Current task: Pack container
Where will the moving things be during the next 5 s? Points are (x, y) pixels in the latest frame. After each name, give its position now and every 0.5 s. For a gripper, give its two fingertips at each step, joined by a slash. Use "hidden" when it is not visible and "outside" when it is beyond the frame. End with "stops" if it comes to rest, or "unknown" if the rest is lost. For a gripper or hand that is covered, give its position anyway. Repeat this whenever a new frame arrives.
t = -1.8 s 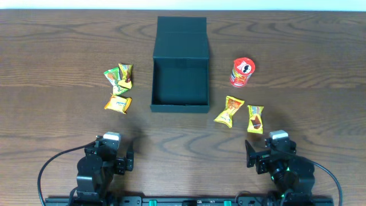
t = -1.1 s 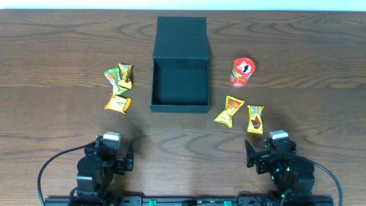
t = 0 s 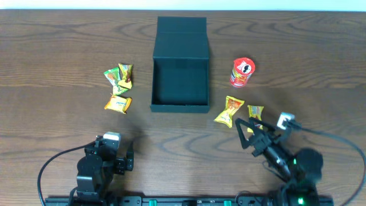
red Pringles can: (242, 72) (242, 72) (242, 72) (242, 72) (243, 69) (233, 53) (198, 77) hidden (191, 86) (190, 88) (188, 90)
robot's right gripper: (236, 118)/(248, 118) (239, 65)/(265, 70) (230, 63)/(256, 63) (236, 71)/(255, 70) (236, 71)/(252, 70) (230, 44)/(247, 42) (182, 78)/(199, 72) (185, 91)/(199, 86) (180, 87)/(193, 80) (182, 91)/(192, 82) (178, 96)/(187, 85)

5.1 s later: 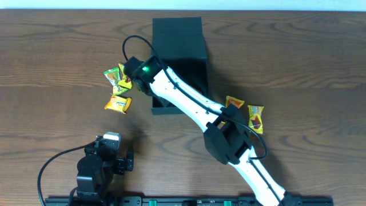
red Pringles can: (188, 90) (184, 90) (180, 90) (176, 89) (173, 89) (172, 88) (172, 86) (175, 91) (179, 96) (181, 99) (181, 99)
robot's right gripper: (177, 97)/(187, 86) (171, 104)/(188, 84) (160, 104)/(179, 84) (166, 69)/(166, 69) (162, 81)/(162, 81) (158, 84)/(158, 84) (158, 71)/(158, 71) (165, 76)/(165, 76) (178, 89)/(178, 89) (177, 78)/(177, 78) (162, 85)/(162, 85)

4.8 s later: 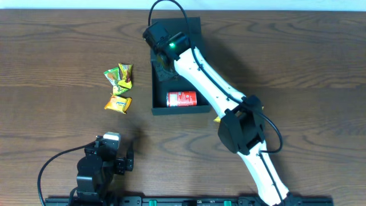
red Pringles can: (181, 99) (181, 99) (181, 99) (186, 99) (193, 98) stops
robot's right gripper: (170, 75)/(170, 75) (159, 91)/(159, 91) (162, 97)/(162, 97) (171, 104)/(171, 104) (176, 101)/(176, 101) (166, 87)/(166, 87) (192, 65)/(192, 65) (194, 80)/(194, 80) (196, 89)/(196, 89) stops

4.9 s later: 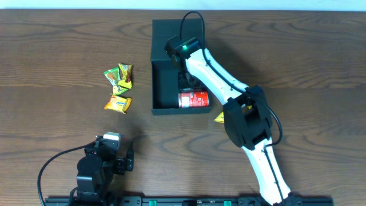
robot's left gripper: (104, 139)/(131, 144) (104, 139)/(131, 144) (104, 139)/(131, 144) (104, 139)/(131, 143) (109, 140)/(134, 139) (116, 129)/(129, 120) (100, 124)/(126, 112) (96, 106)/(125, 110) (105, 97)/(130, 104) stops
robot's right gripper: (198, 91)/(198, 91) (194, 86)/(194, 86) (187, 68)/(187, 68) (236, 32)/(236, 32) (243, 83)/(245, 83) (229, 87)/(258, 78) stops

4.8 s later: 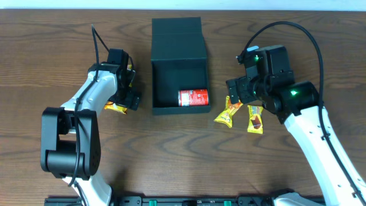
red Pringles can: (193, 98) (193, 98) (193, 98) (193, 98) (193, 98) (193, 98) (193, 98) (192, 97) (188, 90) stops
small yellow-orange snack packet: (118, 104) (118, 104) (118, 104) (118, 103) (118, 103) (121, 90) (145, 84) (170, 91) (166, 90) (164, 89) (165, 93)
robot's left gripper: (108, 98)/(133, 105) (106, 101)/(130, 106) (110, 104)/(131, 108) (113, 105)/(128, 108) (113, 108)/(126, 109) (116, 95)/(128, 95) (162, 79)/(174, 81) (164, 92)/(176, 92) (160, 90)/(171, 91) (156, 91)/(168, 91) (161, 92)/(173, 92)
robot's right gripper: (228, 86)/(258, 77) (228, 86)/(258, 76) (228, 86)/(258, 76) (228, 86)/(258, 76) (228, 83)/(257, 74) (228, 80)/(257, 71) (236, 78)/(266, 70) stops

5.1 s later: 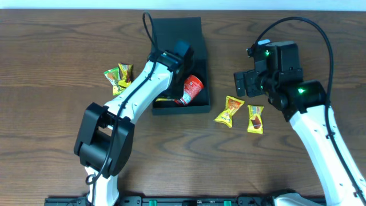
robot's left gripper: (160, 95)/(171, 96) (158, 97)/(169, 97) (157, 101)/(168, 102) (155, 102)/(181, 103) (160, 91)/(177, 91) (169, 72)/(170, 72) (140, 41)/(141, 41) (138, 49)/(138, 49) stops
robot's right gripper: (236, 78)/(266, 70) (232, 68)/(236, 67) (226, 71)/(228, 71) (226, 70)/(228, 70) (227, 68)/(227, 68) (216, 70)/(216, 70) (201, 78)/(201, 78) (201, 66)/(201, 66) (202, 69)/(202, 69) (199, 75)/(199, 75) (200, 75)/(200, 75)

